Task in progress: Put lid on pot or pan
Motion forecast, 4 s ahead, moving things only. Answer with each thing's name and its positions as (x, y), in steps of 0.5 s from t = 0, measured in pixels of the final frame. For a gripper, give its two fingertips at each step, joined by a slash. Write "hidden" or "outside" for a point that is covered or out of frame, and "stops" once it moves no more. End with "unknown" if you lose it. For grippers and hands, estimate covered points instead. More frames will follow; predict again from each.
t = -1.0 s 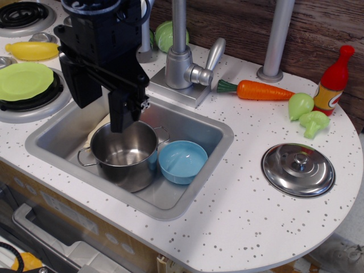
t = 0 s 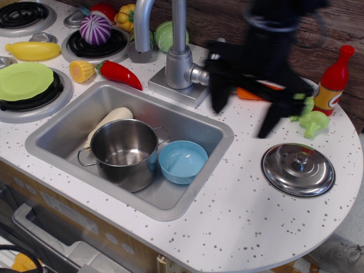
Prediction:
steel pot lid: (298, 170) (298, 170) (298, 170) (298, 170) (298, 170) (298, 170) (297, 169) (271, 154) (205, 126)
black robot gripper: (217, 111)/(262, 137) (293, 127)/(339, 148) (308, 139)/(349, 155) (294, 153)/(333, 169) (283, 158)/(321, 173) (285, 162)/(313, 172) (289, 164)/(305, 170) (266, 148)/(281, 153) (199, 120)/(214, 125)

